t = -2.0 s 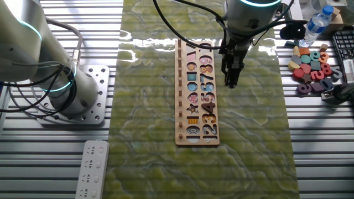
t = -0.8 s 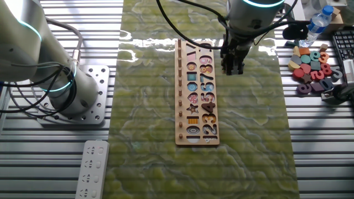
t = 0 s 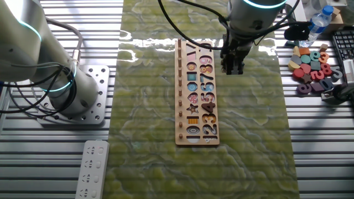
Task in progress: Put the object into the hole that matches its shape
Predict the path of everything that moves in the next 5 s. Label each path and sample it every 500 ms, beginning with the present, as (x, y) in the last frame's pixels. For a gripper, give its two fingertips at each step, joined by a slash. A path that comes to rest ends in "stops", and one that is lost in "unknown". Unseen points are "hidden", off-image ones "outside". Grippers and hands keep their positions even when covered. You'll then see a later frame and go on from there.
gripper: (225, 70)/(225, 70) (229, 69)/(229, 69) (239, 64)/(239, 64) (244, 60)/(244, 60) (245, 56)/(245, 56) (244, 56)/(244, 56) (244, 56)/(244, 56) (245, 56)/(245, 56) (244, 54)/(244, 54) (244, 53)/(244, 53) (242, 51)/(242, 60)

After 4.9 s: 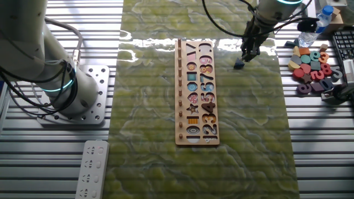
dark blue triangle block: (239, 64) (239, 64) (239, 64) (239, 64) (239, 64) (239, 64) (239, 64) (239, 64) (241, 61) (238, 50) (228, 46)
gripper: (242, 51)/(242, 59) (239, 54)/(238, 63) (238, 56)/(237, 65) (239, 57)/(238, 66) (238, 57)/(237, 66) (238, 57)/(237, 66) (238, 58)/(237, 67) (238, 58)/(237, 66) (239, 56)/(239, 63) (236, 46)/(236, 54) (223, 41)/(224, 48)

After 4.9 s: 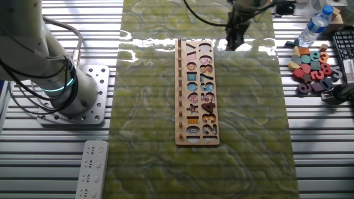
dark blue triangle block: (230, 47) (218, 43) (208, 42) (205, 42) (205, 42) (205, 42) (204, 42) (203, 42) (201, 42) (199, 43) (197, 44)
gripper: (226, 41)/(227, 49) (215, 36)/(216, 44) (205, 36)/(206, 43) (202, 36)/(203, 43) (202, 36)/(203, 43) (202, 36)/(203, 43) (201, 36)/(202, 43) (202, 36)/(203, 43) (199, 37)/(200, 44) (195, 38)/(197, 45) (194, 39)/(195, 47)

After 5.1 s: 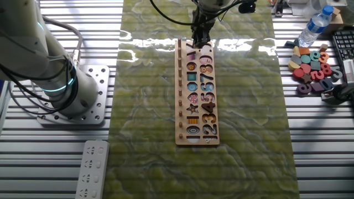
dark blue triangle block: (197, 44) (195, 45) (192, 47) stops
gripper: (194, 39)/(195, 47) (192, 40)/(194, 47) (189, 40)/(191, 47) (188, 41)/(190, 48) (188, 41)/(190, 48) (188, 42)/(190, 49) (187, 43)/(189, 49) (187, 43)/(190, 50) (187, 43)/(190, 50) (187, 43)/(190, 50) (189, 41)/(191, 48)

